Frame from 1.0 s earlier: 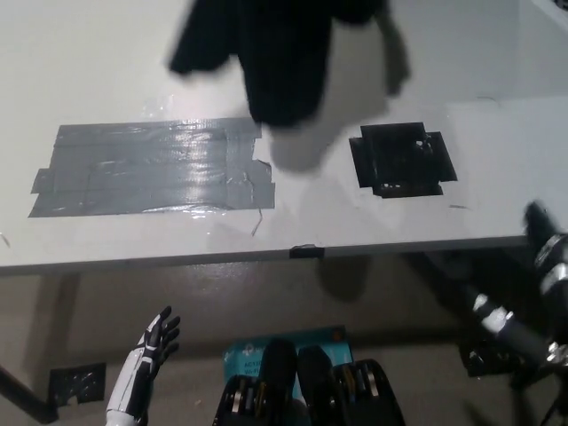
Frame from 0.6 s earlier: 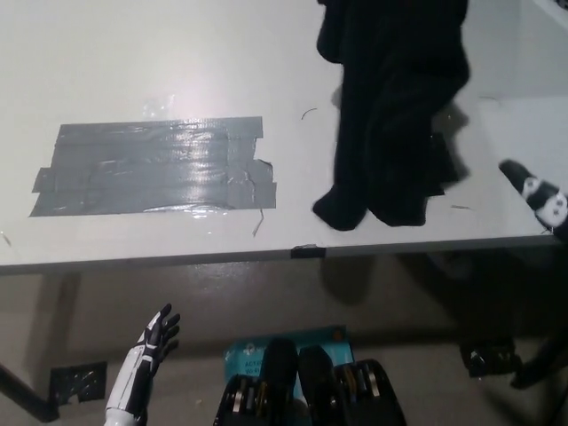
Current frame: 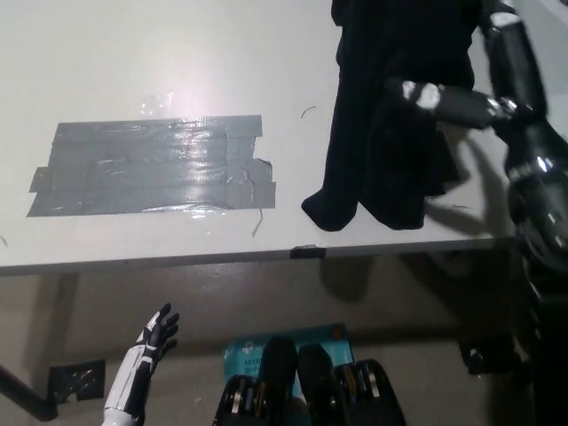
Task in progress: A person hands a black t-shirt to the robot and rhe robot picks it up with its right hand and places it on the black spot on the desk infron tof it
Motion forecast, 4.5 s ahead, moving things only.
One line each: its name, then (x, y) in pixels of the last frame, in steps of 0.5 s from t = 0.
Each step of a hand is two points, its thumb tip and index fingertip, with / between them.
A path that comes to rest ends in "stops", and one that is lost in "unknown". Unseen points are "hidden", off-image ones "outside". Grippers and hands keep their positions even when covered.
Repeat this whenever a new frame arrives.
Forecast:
black t-shirt: (399, 101) (362, 96) (362, 78) (379, 65) (432, 58) (434, 101) (423, 122) (423, 120) (420, 119) (418, 120)
left robot hand: (160, 318)/(169, 305) (160, 316)/(169, 304) (159, 319)/(168, 300) (162, 318)/(170, 297) (162, 313)/(170, 293) (164, 304)/(171, 285) (163, 296)/(168, 275) (159, 290)/(164, 270) (157, 293)/(163, 275) (158, 296)/(164, 278)
right robot hand: (390, 85)/(477, 2) (346, 21)/(401, 0) (366, 2)/(404, 0) outside outside (439, 34)/(474, 14) (403, 117)/(431, 66) (417, 92)/(434, 38) (447, 37)/(486, 0) (466, 80)/(477, 1)

